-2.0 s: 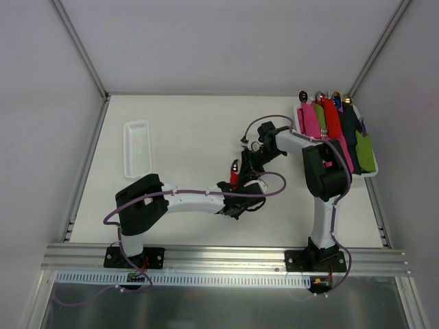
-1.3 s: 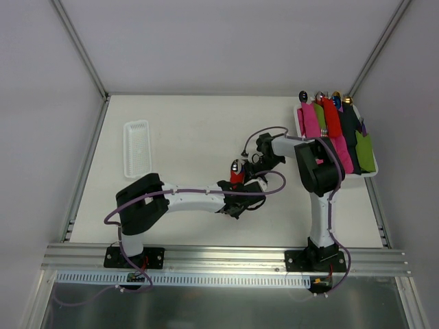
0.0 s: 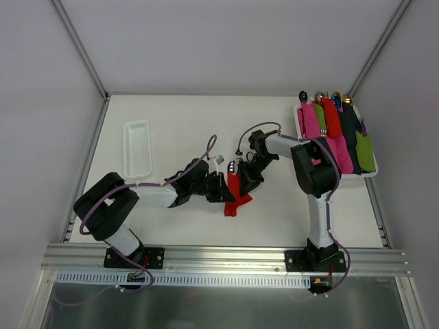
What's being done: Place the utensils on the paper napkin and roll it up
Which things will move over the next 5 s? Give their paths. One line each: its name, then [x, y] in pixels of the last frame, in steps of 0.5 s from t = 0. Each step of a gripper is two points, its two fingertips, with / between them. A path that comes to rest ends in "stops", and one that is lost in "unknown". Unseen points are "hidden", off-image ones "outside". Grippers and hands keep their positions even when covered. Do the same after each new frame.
robot's left gripper: [235, 200]/[236, 200] [238, 204]/[238, 204] [234, 210]/[235, 210] [234, 212]/[235, 212] [234, 212]/[235, 212] [232, 213]/[234, 212] [233, 218]/[235, 217] [234, 217]/[235, 216] [237, 206]/[239, 206] [235, 214]/[236, 214] [235, 215]/[236, 214]
robot's right gripper: [241, 195]/[241, 196] [240, 195]/[241, 196] [239, 196]/[242, 196] [235, 185]/[238, 185] [227, 188]/[229, 189] [226, 190]/[227, 191] [226, 190]/[227, 191] [226, 190]/[227, 191] [227, 191]/[227, 191] [226, 189]/[229, 190] [237, 175]/[245, 175]

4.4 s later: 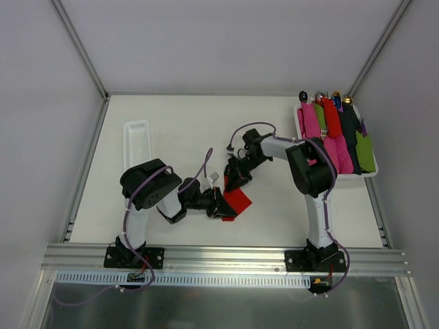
red napkin roll with utensils: [233, 196] [233, 196] [233, 196] [233, 196] [231, 196] [229, 194] [231, 187] [235, 180] [235, 183] [233, 190] [232, 194]
robot's left gripper: [236, 214]/[236, 214] [235, 215]/[236, 214] [235, 215]/[236, 214] [235, 215]/[236, 214] [233, 214]/[236, 212] [216, 187]/[222, 186] [202, 185]/[208, 181] [206, 176]/[209, 178] [214, 169]/[215, 178] [228, 178]/[225, 190] [229, 182]/[224, 196]
robot's right gripper: [227, 190]/[228, 191] [236, 173]/[245, 173] [231, 188]/[240, 187] [234, 189]/[235, 189] [234, 190]/[234, 190] [230, 185]/[230, 185] [230, 181]/[230, 181] [232, 174]/[232, 174] [233, 177]/[233, 177] [230, 184]/[230, 184] [228, 187]/[228, 187]

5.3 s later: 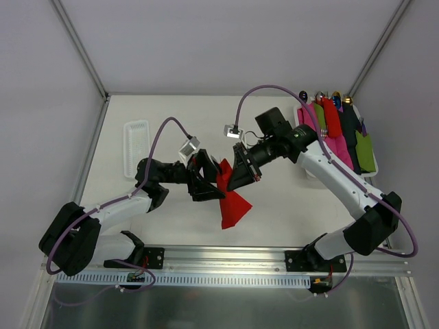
red napkin roll with utensils: [230, 195] [230, 194] [230, 192] [219, 158] [218, 157] [220, 156] [221, 154] [223, 153] [225, 153] [228, 153] [234, 152]
robot's left gripper: [230, 181]/[225, 194] [229, 186]/[228, 188] [229, 183]/[229, 186] [210, 139]/[212, 140] [213, 146]/[215, 147] [218, 145]/[220, 145] [221, 143]/[223, 143] [223, 143]/[225, 143] [226, 144]/[227, 144] [229, 143]/[230, 143] [233, 145]/[234, 145]
robot's right gripper: [227, 189]/[227, 189] [227, 188]/[227, 188] [239, 159]/[239, 154] [250, 149]/[254, 145] [225, 164]/[234, 154] [220, 167]/[230, 155] [218, 167]/[227, 157] [221, 164]/[230, 153] [221, 165]/[224, 161] [223, 164]/[225, 161] [226, 166]/[227, 164]

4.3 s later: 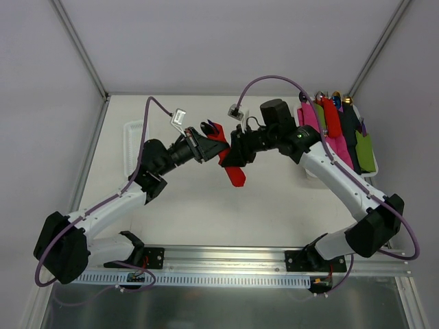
red napkin roll with utensils: [226, 154] [231, 152] [237, 151] [253, 146] [309, 126] [324, 133] [326, 136] [328, 135] [327, 137] [323, 142] [324, 144]
robot's left gripper: [227, 143]/[228, 143] [232, 144]/[233, 145] [235, 145]/[235, 146] [228, 141]/[236, 145] [219, 150]/[231, 155] [220, 153]/[233, 158] stops
robot's right gripper: [221, 165]/[224, 161] [225, 165]/[226, 163] [228, 166]/[229, 165] [243, 154]/[244, 153] [305, 130]/[307, 130] [320, 140]/[322, 140] [321, 143]/[322, 143] [323, 141]/[324, 141] [321, 143]/[322, 143] [318, 148]/[319, 149] [319, 150]/[321, 151]

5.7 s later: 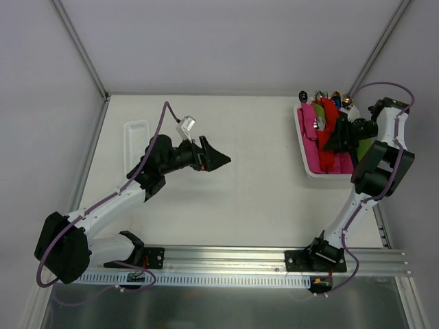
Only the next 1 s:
robot's left gripper: [217, 156]/[230, 158] [204, 159]/[221, 158] [180, 160]/[200, 157]
robot's right gripper: [324, 150]/[331, 153] [335, 144]/[347, 145] [276, 158]/[290, 151]

